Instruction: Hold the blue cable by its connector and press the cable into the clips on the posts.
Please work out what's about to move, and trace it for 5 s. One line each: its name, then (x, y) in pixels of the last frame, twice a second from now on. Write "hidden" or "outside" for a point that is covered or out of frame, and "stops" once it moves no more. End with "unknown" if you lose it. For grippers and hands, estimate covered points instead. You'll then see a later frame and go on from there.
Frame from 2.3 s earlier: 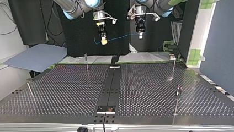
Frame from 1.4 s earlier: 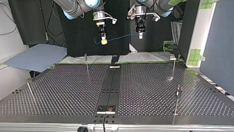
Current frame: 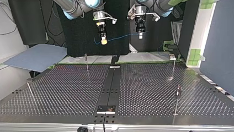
blue cable: (121, 37) (121, 37) (121, 37) (122, 36) (124, 36) (123, 38) (126, 43) (132, 52) (136, 61) (142, 66) (148, 70)
robot's left gripper: (141, 38) (141, 38) (140, 36) (140, 36) (140, 36) (139, 36) (142, 38) (147, 46) (154, 58) (167, 70) (185, 72)
robot's right gripper: (105, 42) (105, 42) (105, 42) (105, 42) (112, 42) (111, 42) (112, 50) (116, 61) (116, 71) (117, 72) (125, 77)

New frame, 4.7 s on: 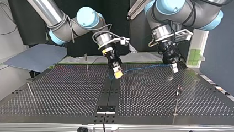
blue cable: (146, 67) (149, 72) (153, 76) (157, 80) (157, 83) (157, 85) (156, 88) (156, 89) (156, 90) stops
robot's left gripper: (175, 71) (189, 75) (187, 83) (193, 87) (198, 93) (195, 94) (194, 99) (195, 105) (196, 101) (195, 97) (191, 91)
robot's right gripper: (120, 74) (126, 80) (128, 83) (131, 85) (132, 88) (130, 88) (125, 92) (122, 97) stops

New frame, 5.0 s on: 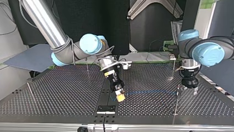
robot's left gripper: (191, 91) (184, 80) (184, 80) (187, 81) (185, 83) (183, 82) (183, 82) (183, 82) (173, 84) (167, 88) (165, 95)

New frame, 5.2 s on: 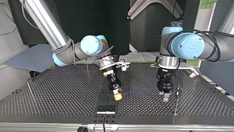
blue cable: (155, 90) (155, 90) (155, 91) (154, 90) (153, 84) (153, 76) (152, 72) (152, 70) (152, 68) (151, 67) (147, 65)
robot's left gripper: (164, 97) (165, 100) (164, 99) (166, 99) (156, 91) (143, 78) (137, 67) (134, 60) (131, 56) (126, 52) (121, 53)
robot's right gripper: (119, 95) (119, 95) (119, 95) (119, 95) (115, 91) (111, 85) (108, 80) (107, 69) (104, 57) (98, 49) (93, 43)

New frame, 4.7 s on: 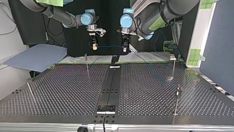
blue cable: (150, 66) (145, 64) (142, 63) (141, 55) (140, 50) (139, 50) (139, 50) (137, 52) (136, 52) (134, 51) (134, 52)
robot's left gripper: (125, 51) (117, 52) (110, 47) (108, 44) (106, 41) (105, 42) (99, 44) (96, 49) (93, 54) (96, 52) (93, 54)
robot's right gripper: (96, 47) (91, 41) (82, 44) (78, 45) (78, 46) (77, 46) (76, 46) (74, 49) (69, 53) (66, 53) (65, 55)

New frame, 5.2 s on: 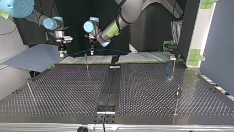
blue cable: (133, 53) (133, 55) (133, 57) (133, 56) (133, 58) (133, 60) (133, 63) (134, 65) (133, 68) stops
robot's left gripper: (92, 54) (90, 58) (94, 58) (93, 59) (96, 58) (95, 60) (96, 64) (97, 64) (97, 67) (97, 67) (96, 66)
robot's right gripper: (64, 55) (63, 55) (63, 55) (64, 56) (64, 57) (64, 58) (66, 60) (68, 62) (67, 67) stops

